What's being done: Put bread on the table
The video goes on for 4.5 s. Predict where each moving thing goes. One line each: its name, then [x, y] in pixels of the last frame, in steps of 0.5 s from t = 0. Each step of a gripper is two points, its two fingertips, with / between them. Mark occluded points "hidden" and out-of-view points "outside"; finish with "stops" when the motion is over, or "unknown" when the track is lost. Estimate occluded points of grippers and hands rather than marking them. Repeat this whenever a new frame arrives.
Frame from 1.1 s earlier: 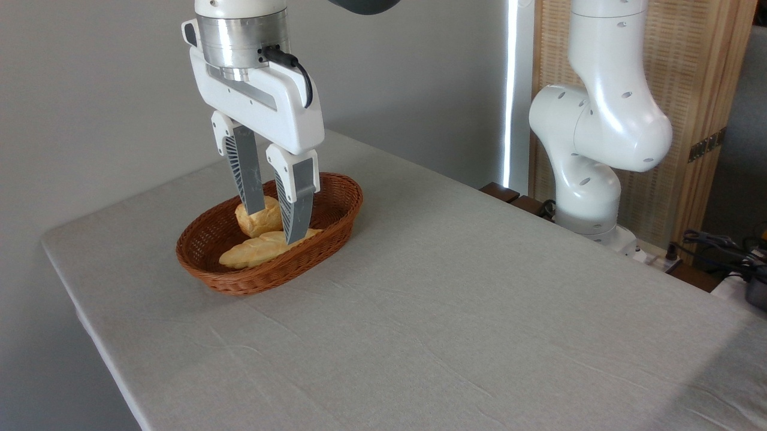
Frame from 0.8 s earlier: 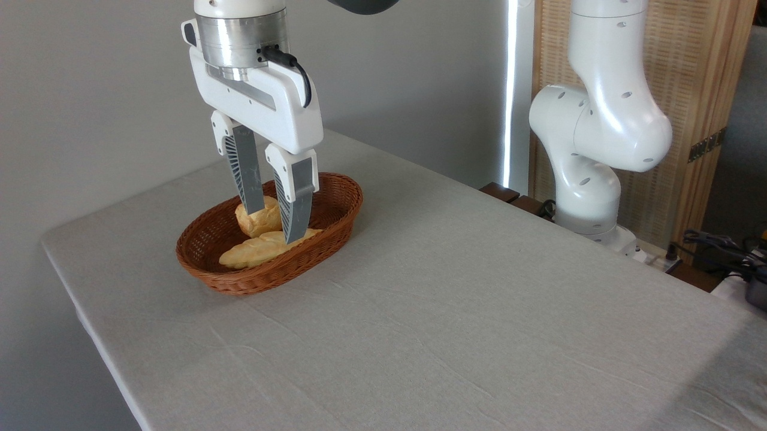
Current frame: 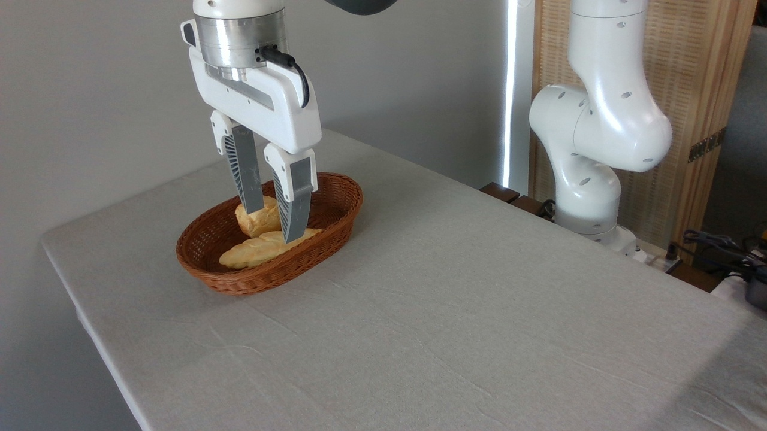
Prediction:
round golden bread roll: [261, 217] [261, 217] [261, 217] [261, 217] [261, 217] [261, 217] [258, 220] [262, 232] [298, 287] [302, 307]
robot gripper: [253, 212]/[291, 242] [253, 212]/[291, 242] [256, 204]/[290, 233] [257, 195]/[268, 219] [259, 194]/[272, 215] [260, 207]/[271, 224] [255, 207]/[268, 221] [258, 218]/[273, 230] [289, 270]/[310, 286] [291, 279]/[325, 302]

